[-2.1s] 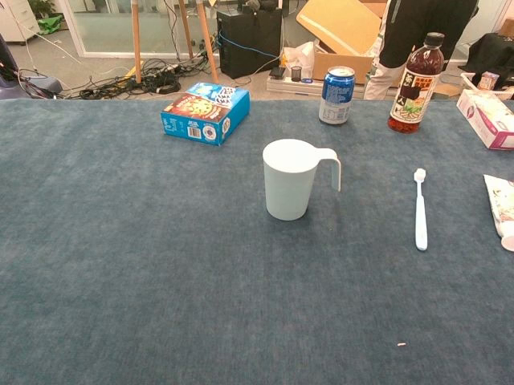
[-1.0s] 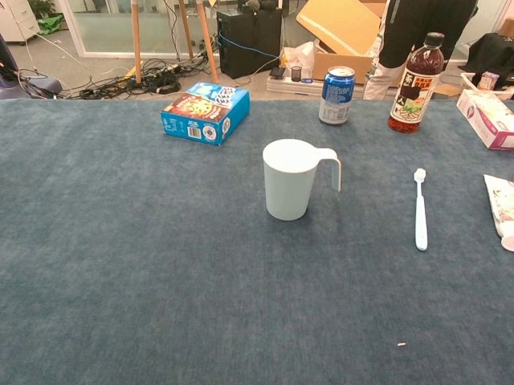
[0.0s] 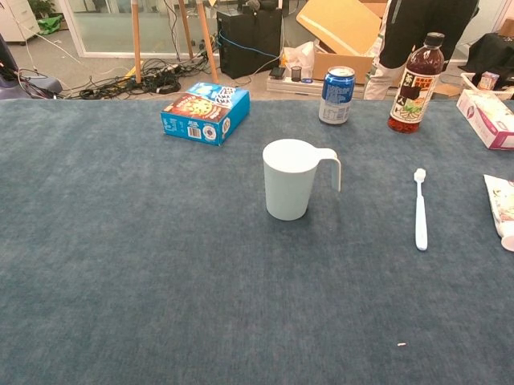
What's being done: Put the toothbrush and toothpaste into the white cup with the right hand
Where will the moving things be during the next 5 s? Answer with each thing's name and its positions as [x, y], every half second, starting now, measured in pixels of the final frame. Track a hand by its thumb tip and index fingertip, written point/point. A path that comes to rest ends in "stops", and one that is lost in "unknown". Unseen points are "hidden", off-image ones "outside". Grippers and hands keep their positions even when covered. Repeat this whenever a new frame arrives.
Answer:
white cup with handle: [292, 177] [292, 177] [292, 177] [292, 177] [292, 177] [292, 177] [292, 177] [294, 178] [302, 179] [316, 177] [338, 178]
right robot hand: outside [473, 128]/[417, 65] [409, 151]/[361, 106] [365, 163]/[328, 133] [337, 175]/[306, 149] [322, 180]/[297, 161] [312, 184]/[296, 170] [310, 182]/[304, 171] [319, 176]/[314, 166] [331, 172]/[326, 162] [360, 176]/[354, 164]

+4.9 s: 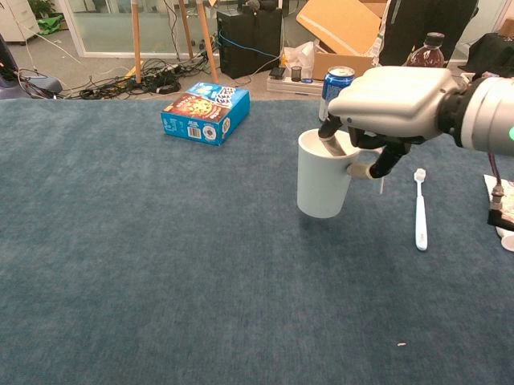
white cup with handle: [328, 172] [375, 205] [414, 229] [439, 238] [446, 242] [451, 249] [460, 254] stops
right robot hand: [349, 169]/[343, 157] [405, 205]/[397, 192] [451, 235]/[443, 223] [479, 245]/[471, 232] [485, 249]/[477, 236] [490, 256]/[483, 242] [506, 264]/[468, 238] [512, 249]/[460, 205] [512, 183]/[487, 125] [512, 134]/[509, 68] [512, 142]/[506, 93]

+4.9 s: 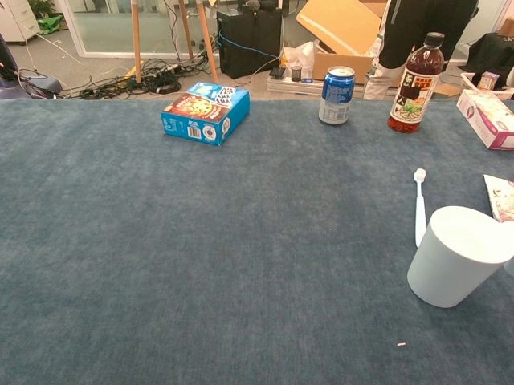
right robot hand: [512, 136]/[509, 85] [512, 163]/[492, 123] [501, 187]/[461, 156] [484, 207]/[439, 174] [469, 213]/[422, 179] [451, 221]/[401, 186] [445, 223]/[392, 189] [437, 225]/[385, 191] [424, 227]/[377, 188] [419, 224]/[376, 184] [422, 233]/[388, 205]

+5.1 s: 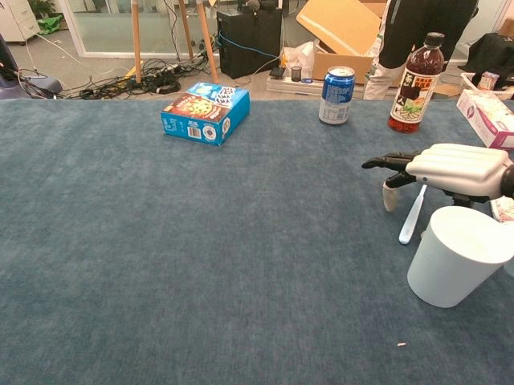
light blue toothbrush: [416, 209] [416, 209] [415, 209] [420, 211] [426, 211] [431, 201] [445, 174] [469, 138] [489, 122] [497, 137] [506, 166]
right robot hand: [422, 234]/[390, 209] [416, 228]/[394, 211] [414, 229]/[397, 215] [413, 229]/[402, 217] [414, 227]/[407, 217] [420, 216]/[413, 206] [434, 187]/[427, 177] [456, 150]/[450, 139] [483, 132]/[473, 117] [501, 139]/[489, 123] [512, 159]/[505, 141]

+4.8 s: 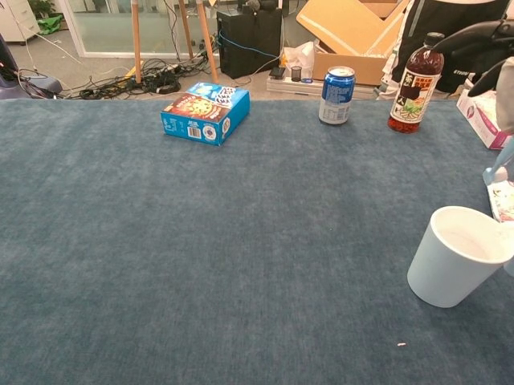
light blue toothbrush: [508, 152] [504, 186] [499, 209] [502, 221] [498, 233] [491, 240] [485, 246] [486, 249] [487, 253] stops
right robot hand: [512, 148]/[506, 131] [512, 175]/[504, 157] [512, 194]/[503, 178] [512, 204]/[508, 187] [512, 217]/[506, 201] [512, 223]/[506, 205] [512, 225]/[508, 205] [512, 203]/[512, 179] [512, 188]/[512, 160] outside outside

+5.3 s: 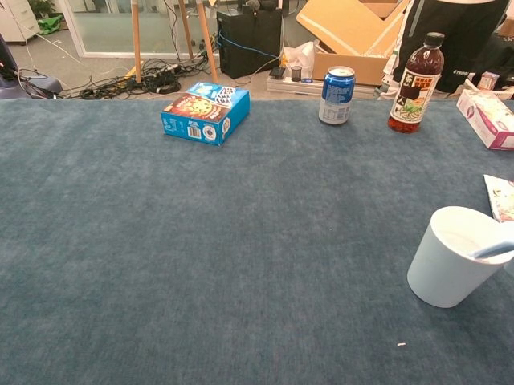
white and pink toothpaste tube: [505, 210] [505, 210] [505, 210] [505, 210] [492, 204] [484, 200] stops
right robot hand: outside outside [512, 221]/[489, 165] [512, 225]/[463, 172] [498, 217]/[433, 163] [486, 211]/[431, 157] [505, 215]/[455, 168] [506, 215]/[461, 175] [498, 215]/[460, 181] [484, 213]/[456, 189] [484, 218]/[452, 196]

